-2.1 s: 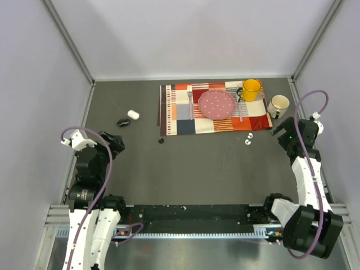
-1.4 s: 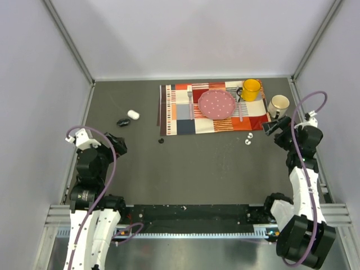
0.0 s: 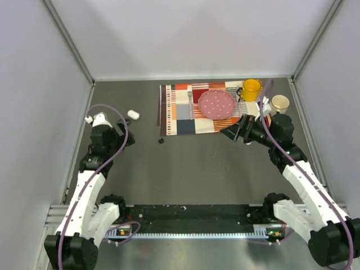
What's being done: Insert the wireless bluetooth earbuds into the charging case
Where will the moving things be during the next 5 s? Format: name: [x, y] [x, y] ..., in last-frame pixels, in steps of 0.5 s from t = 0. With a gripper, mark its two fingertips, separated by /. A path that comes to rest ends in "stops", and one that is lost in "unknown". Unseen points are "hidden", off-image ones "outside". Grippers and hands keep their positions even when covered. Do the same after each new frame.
black earbud charging case: [123, 122] hidden hidden hidden [123, 122] [123, 122] [123, 123] [126, 127] [145, 120] [169, 140] [181, 150]
robot's left gripper: [114, 143]/[131, 135] [117, 143]/[133, 135] [117, 123]/[131, 113] [119, 127]/[128, 115] [116, 129]/[121, 116] [120, 130]/[125, 119] [121, 127]/[123, 122] [122, 130]/[126, 125] [149, 119]/[154, 121] [167, 139]/[172, 146] [176, 149]/[180, 156]
robot's right gripper: [220, 130]/[231, 130] [219, 130]/[230, 129] [219, 129]/[231, 129] [219, 130]/[231, 132] [218, 129]/[231, 130] [218, 129]/[231, 131] [218, 128]/[231, 130] [216, 125]/[228, 127] [214, 127]/[223, 129] [206, 134]/[214, 130] [186, 149]/[195, 142]

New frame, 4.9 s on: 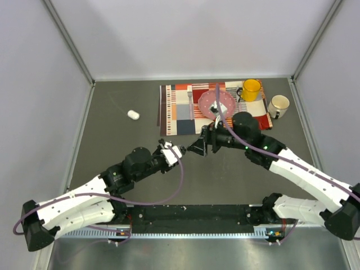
black earbud charging case: [181, 150] [180, 150] [179, 150] [179, 147] [180, 143] [190, 138] [192, 143] [192, 146] [192, 152] [194, 162] [195, 164]
robot's left gripper: [176, 149]/[180, 156] [176, 148]/[180, 156] [175, 149]/[179, 156] [173, 148]/[178, 156] [161, 141]/[177, 158] [152, 138]/[170, 151] [159, 131]/[171, 142] [174, 140]/[179, 157] [182, 147]/[183, 165] [194, 155]/[193, 173] [196, 161]/[196, 165]
robot's right gripper: [187, 148]/[196, 141] [181, 150]/[191, 144] [177, 151]/[180, 148] [176, 149]/[178, 148] [182, 141]/[184, 140] [194, 134]/[195, 133] [197, 141]/[198, 139] [194, 144]/[195, 142] [195, 149]/[196, 146] [196, 160]/[196, 157] [196, 162]/[196, 159]

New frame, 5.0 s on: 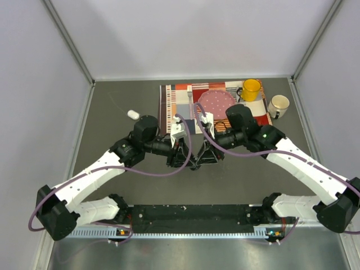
black earbud charging case: [195, 164] [195, 161] [191, 145] [185, 135] [183, 131] [184, 132] [185, 132] [186, 137] [188, 146] [190, 155] [192, 159]
robot's left gripper: [196, 161]/[196, 165] [197, 159]/[197, 163] [188, 141]/[190, 145] [180, 131]/[181, 134] [182, 130]/[184, 133] [184, 132]/[185, 135] [185, 132]/[187, 135] [186, 133]/[187, 136] [177, 135]/[186, 150] [182, 149]/[186, 170] [188, 152]/[188, 172]
robot's right gripper: [196, 162]/[196, 159] [193, 160]/[197, 148] [197, 140]/[207, 130] [194, 138]/[198, 131] [190, 141]/[191, 135] [187, 140]/[188, 136] [187, 139]/[187, 137] [187, 140]/[188, 138] [189, 145]/[190, 142] [198, 162]/[198, 158] [200, 166]/[199, 162]

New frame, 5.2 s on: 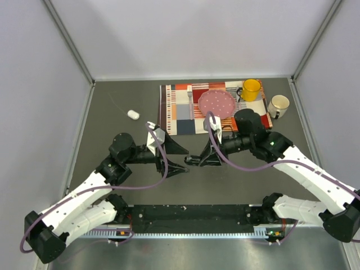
black earbud charging case: [192, 160] [192, 156] [191, 154] [190, 154] [191, 154] [192, 154] [187, 155] [182, 156] [182, 157] [179, 155] [178, 155]
robot's left gripper: [189, 152]/[189, 169] [189, 151]/[190, 163] [190, 151]/[191, 160] [191, 152]/[192, 158] [192, 152]/[192, 157] [192, 153]/[193, 158] [189, 155]/[191, 160] [181, 154]/[183, 158] [181, 155]/[183, 160] [177, 152]/[180, 157] [177, 152]/[179, 157]
robot's right gripper: [198, 163]/[198, 159] [196, 158]/[196, 154] [195, 159]/[196, 155] [195, 158]/[195, 155] [195, 158]/[195, 154] [195, 158]/[196, 155] [195, 159]/[196, 149] [194, 145]/[202, 135] [187, 147]/[194, 143] [187, 146]/[190, 153] [188, 145]/[187, 152]

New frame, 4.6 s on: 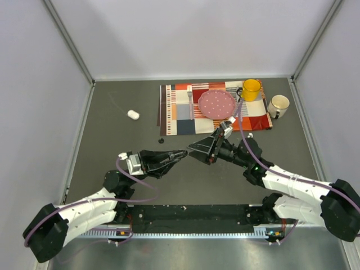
robot's right gripper: [188, 146]/[189, 153] [188, 144]/[187, 151] [181, 148]/[180, 153] [180, 150]/[180, 153] [180, 149]/[179, 152] [179, 148]/[178, 151] stops

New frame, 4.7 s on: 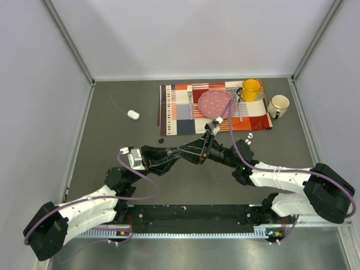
robot's right gripper: [177, 148]/[176, 151] [177, 148]/[176, 151] [177, 148]/[176, 151] [179, 148]/[182, 152] [182, 151]/[191, 145] [180, 157]/[188, 153] [181, 151]/[182, 156] [178, 151]/[178, 154] [178, 153]/[178, 156] stops

